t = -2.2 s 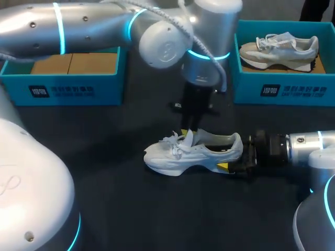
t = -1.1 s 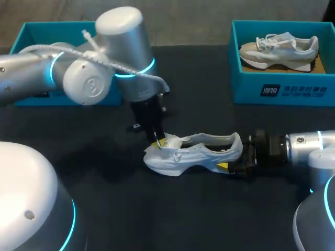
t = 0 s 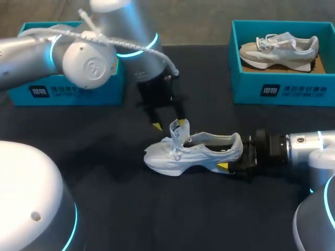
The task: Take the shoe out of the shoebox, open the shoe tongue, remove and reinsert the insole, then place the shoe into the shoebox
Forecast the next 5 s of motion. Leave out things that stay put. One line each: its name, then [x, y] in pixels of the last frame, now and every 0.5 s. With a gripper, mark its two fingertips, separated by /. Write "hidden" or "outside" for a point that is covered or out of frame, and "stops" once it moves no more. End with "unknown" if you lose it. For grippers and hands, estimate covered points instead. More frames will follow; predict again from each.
robot's left gripper: [163, 126]/[181, 124] [168, 124]/[183, 124] [169, 112]/[184, 115] [182, 113]/[182, 113] [184, 117]/[184, 117] [190, 120]/[190, 120] [199, 136]/[199, 136] [198, 136]/[198, 137] [207, 140]/[207, 140] [206, 149]/[206, 150] [200, 155]/[200, 155]

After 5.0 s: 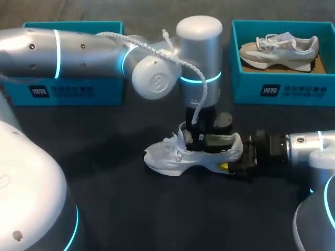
robot's left gripper: [200, 155]/[200, 155] [199, 155]/[198, 155] [199, 157]/[199, 159] [202, 154]/[200, 160] [205, 149]/[204, 158] [205, 145]/[204, 150] [206, 144]/[206, 145] [203, 139]/[203, 139] [201, 140]/[201, 141] [201, 148]/[201, 148] [203, 152]/[203, 152]

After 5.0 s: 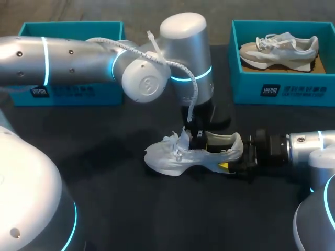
blue and black insole: [196, 155] [196, 155] [196, 155] hidden hidden hidden [196, 151] [196, 149] stops
robot's left gripper: [203, 152]/[203, 152] [203, 150]/[201, 157] [205, 152]/[204, 159] [207, 150]/[206, 157] [206, 147]/[206, 149] [207, 145]/[206, 147] [205, 139]/[205, 141] [204, 134]/[203, 135] [202, 133]/[202, 134] [205, 131]/[202, 139] [202, 130]/[199, 140]

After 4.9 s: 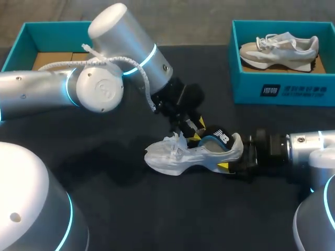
robot's left gripper: [202, 128]/[198, 138] [208, 132]/[205, 146] [215, 131]/[210, 147] [219, 134]/[214, 147] [220, 134]/[216, 144] [220, 139]/[220, 140] [219, 136]/[218, 137] [216, 134]/[216, 135] [217, 134]/[217, 135] [221, 133]/[221, 134] [226, 128]/[226, 140]

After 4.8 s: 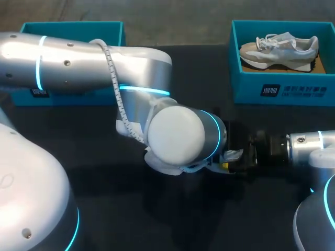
blue and black insole: hidden hidden hidden hidden [213, 149] [220, 150] [232, 146] [241, 135] [244, 113] [248, 92] [249, 73]
robot's left gripper: [225, 132]/[225, 135] [221, 129]/[221, 141] [220, 131]/[219, 144] [221, 133]/[221, 144] [221, 137]/[221, 139] [229, 139]/[229, 140] [241, 135]/[241, 137] [252, 124]/[253, 126] [259, 100]/[259, 101] [266, 78]/[267, 80] [270, 56]/[270, 57]

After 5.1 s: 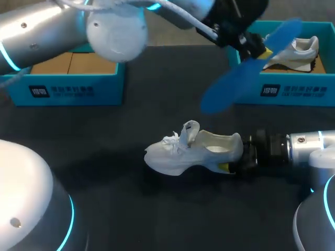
blue and black insole: [248, 70] [240, 48] [232, 41] [232, 40] [241, 32] [249, 24] [267, 18] [271, 16] [278, 34] [267, 34] [255, 34]
robot's left gripper: [268, 53]/[268, 54] [259, 30]/[259, 31] [252, 17]/[253, 18] [253, 16]/[253, 17] [262, 4]/[262, 5] outside outside outside outside outside outside

